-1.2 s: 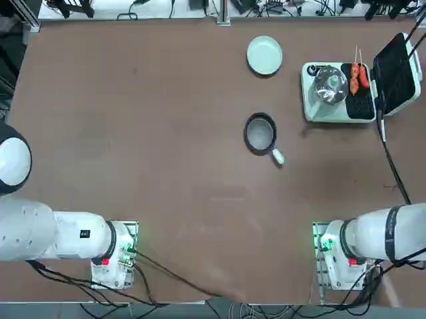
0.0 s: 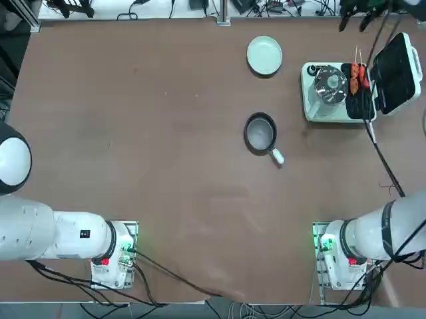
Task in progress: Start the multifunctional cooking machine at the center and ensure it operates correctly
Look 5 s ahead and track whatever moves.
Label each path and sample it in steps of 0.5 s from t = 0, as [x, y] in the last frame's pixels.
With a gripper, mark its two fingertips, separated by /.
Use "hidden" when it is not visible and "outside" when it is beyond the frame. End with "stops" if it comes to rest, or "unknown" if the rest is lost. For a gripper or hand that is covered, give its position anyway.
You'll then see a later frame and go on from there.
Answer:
right gripper: [341, 31]/[361, 31] [325, 42]/[343, 46] [313, 54]/[329, 60] [310, 61]/[324, 66] [309, 65]/[322, 69] [308, 68]/[319, 71] [308, 69]/[317, 71] [308, 69]/[315, 71] [308, 69]/[315, 71] stops

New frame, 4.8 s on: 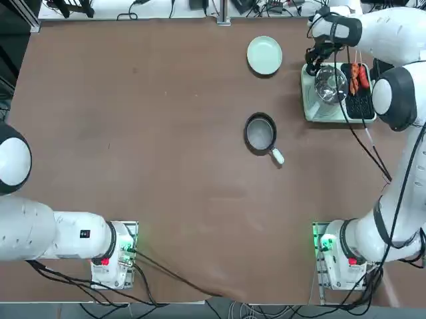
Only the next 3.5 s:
right gripper: [309, 71]/[313, 70] [310, 73]/[311, 70] [310, 74]/[310, 70] [305, 67]/[307, 62] [317, 43]/[318, 35] [339, 34]/[349, 29] [361, 24]/[380, 23] [372, 19]/[396, 20]

